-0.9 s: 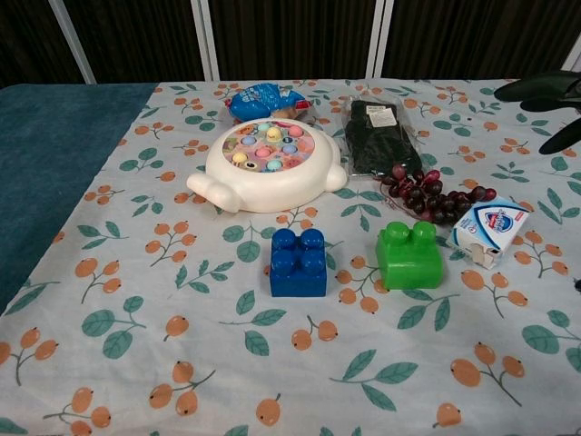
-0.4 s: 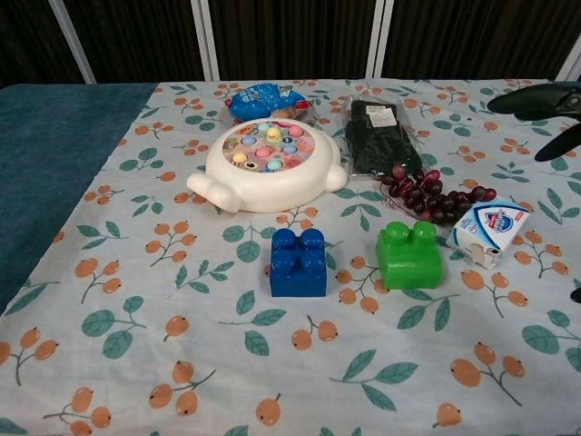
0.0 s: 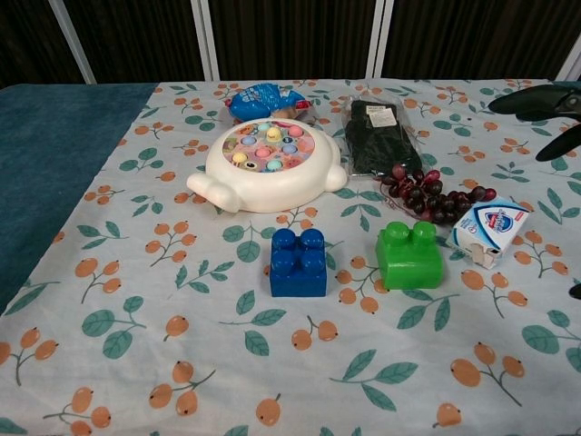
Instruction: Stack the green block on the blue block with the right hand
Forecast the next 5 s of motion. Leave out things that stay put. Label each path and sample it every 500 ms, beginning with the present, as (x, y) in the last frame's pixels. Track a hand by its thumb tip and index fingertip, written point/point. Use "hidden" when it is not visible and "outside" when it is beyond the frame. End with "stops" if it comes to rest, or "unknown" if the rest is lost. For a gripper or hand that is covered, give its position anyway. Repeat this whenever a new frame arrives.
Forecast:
green block: (409, 257) (409, 257) (409, 257) (409, 257) (409, 257) (407, 259) (386, 213) (340, 207) (308, 204) (301, 213) (295, 220)
right robot hand: (569, 292)/(488, 107) (533, 273)/(465, 124) (458, 275)/(402, 171) (430, 277)/(389, 205) (428, 289)/(391, 229) (416, 284)/(387, 233) (394, 242)/(369, 183) (347, 234)/(323, 176) (313, 231)/(291, 173) (307, 238)/(286, 181) (300, 245)/(279, 188)

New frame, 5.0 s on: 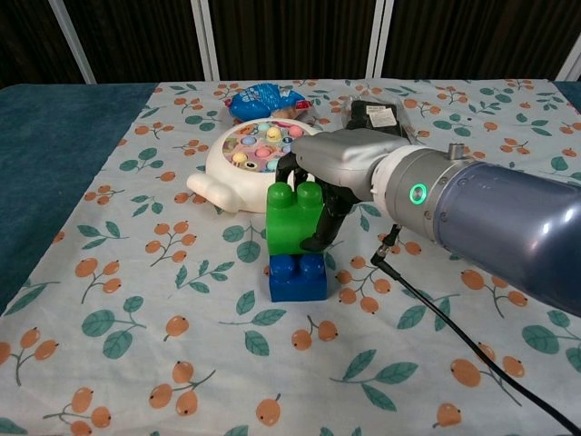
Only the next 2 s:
green block: (295, 220) (297, 227) (298, 219) (299, 208) (299, 208)
blue block: (298, 269) (300, 273) (303, 255) (305, 235) (305, 235)
right robot hand: (300, 245)/(279, 188) (303, 252)/(281, 196) (327, 252)/(291, 172) (420, 234)/(371, 124) (525, 213)/(477, 94)

